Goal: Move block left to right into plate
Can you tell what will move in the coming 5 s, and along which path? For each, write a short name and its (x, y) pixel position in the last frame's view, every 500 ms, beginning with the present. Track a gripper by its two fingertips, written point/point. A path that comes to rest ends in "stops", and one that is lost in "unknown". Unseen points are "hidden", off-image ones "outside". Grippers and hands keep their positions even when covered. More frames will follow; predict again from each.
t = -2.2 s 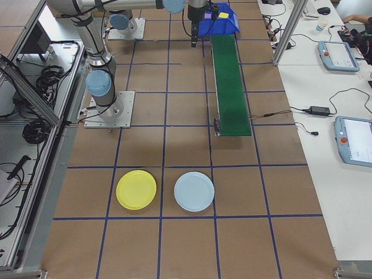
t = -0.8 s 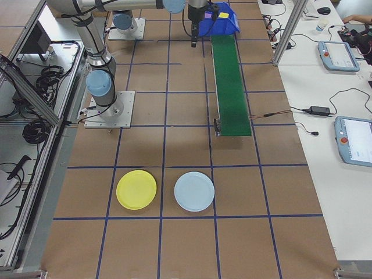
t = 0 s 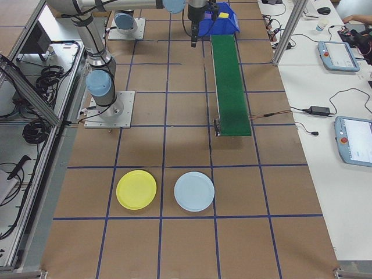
purple block: (208, 16) hidden hidden hidden hidden hidden (222, 29) (223, 35) (223, 41) (224, 45) (224, 48)
right gripper: outside outside outside outside outside outside (222, 30)/(221, 26) (222, 30)/(222, 26) (222, 27)/(222, 23) (222, 18)/(221, 14) (221, 9)/(220, 5)

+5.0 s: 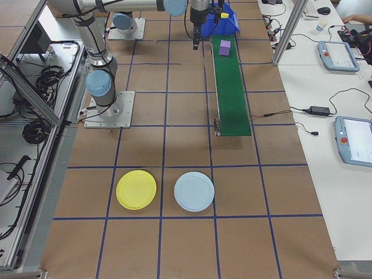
purple block: (224, 48) (225, 51) (225, 55) (226, 59) hidden hidden hidden hidden (229, 80) (229, 83) (230, 87)
yellow block: (224, 16) (224, 16) (224, 16) (224, 16) (224, 16) (224, 16) (224, 16) (224, 15) (225, 12) (224, 19) (223, 27)
left gripper: (195, 50)/(196, 46) (206, 68)/(207, 63) (216, 85)/(218, 79) (227, 103)/(228, 96) (231, 109)/(232, 102) (232, 110)/(233, 103) (232, 110)/(233, 103) (232, 110)/(233, 103) (234, 109)/(234, 102) (234, 103)/(234, 96) (235, 98)/(235, 91)
right gripper: (221, 9)/(220, 5) (221, 11)/(221, 8) (221, 13)/(221, 10) (221, 16)/(221, 12) (221, 16)/(221, 13) (221, 16)/(221, 13) (221, 17)/(221, 13) (222, 16)/(222, 12) (224, 14)/(223, 10) (222, 21)/(222, 16) (221, 28)/(221, 23)

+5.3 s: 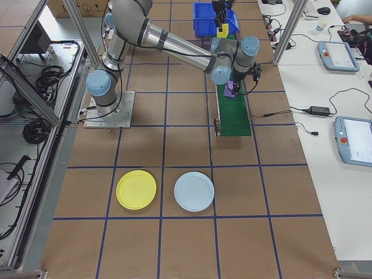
purple block: (230, 89) (230, 92) (231, 94) (233, 96) (225, 121) (211, 157) (206, 169) (200, 182) (197, 188) stops
yellow block: (223, 31) (223, 35) (224, 39) (224, 42) (225, 45) (225, 49) (225, 53) (226, 56) (226, 59) (227, 63) (228, 67)
left gripper: (235, 95)/(235, 88) (233, 97)/(233, 89) (232, 99)/(232, 91) (233, 101)/(234, 93) (225, 128)/(226, 119) (213, 166)/(214, 156) (208, 179)/(208, 168) (203, 192)/(202, 180) (202, 191)/(201, 179) (206, 178)/(206, 167) (212, 159)/(212, 149)
right gripper: (220, 31)/(220, 27) (216, 24)/(216, 19) (212, 16)/(212, 12) outside outside outside outside outside outside outside outside

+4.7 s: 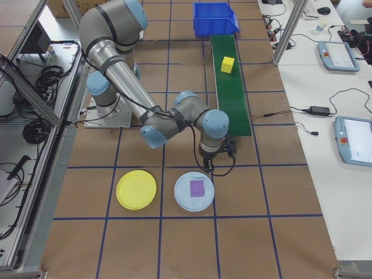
yellow block: (227, 65) (228, 69) (228, 73) (229, 77) (229, 81) (230, 85) (230, 89) (231, 92) (232, 94) (232, 100) (210, 124)
left gripper: (208, 173)/(208, 162) (216, 149)/(216, 140) (224, 125)/(224, 117) (230, 106)/(231, 99) (232, 104)/(232, 97) (232, 101)/(233, 94) (233, 99)/(233, 91) (233, 98)/(234, 89) (232, 99)/(233, 90) (232, 105)/(233, 96) (209, 130)/(212, 121)

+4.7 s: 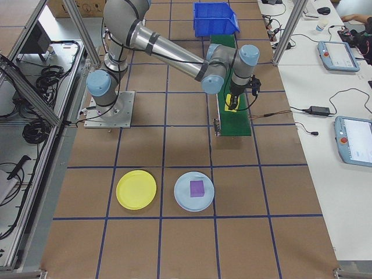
yellow block: (231, 103) (194, 140) (157, 178) (147, 185) (143, 184) (139, 182) stops
left gripper: (231, 109)/(233, 99) (193, 146)/(196, 137) (154, 184)/(159, 174) (142, 193)/(148, 183) (139, 194)/(145, 183) (135, 196)/(141, 184) (159, 164)/(162, 156) (186, 113)/(187, 108) (197, 72)/(197, 67) (198, 46)/(198, 42) (199, 45)/(199, 41)

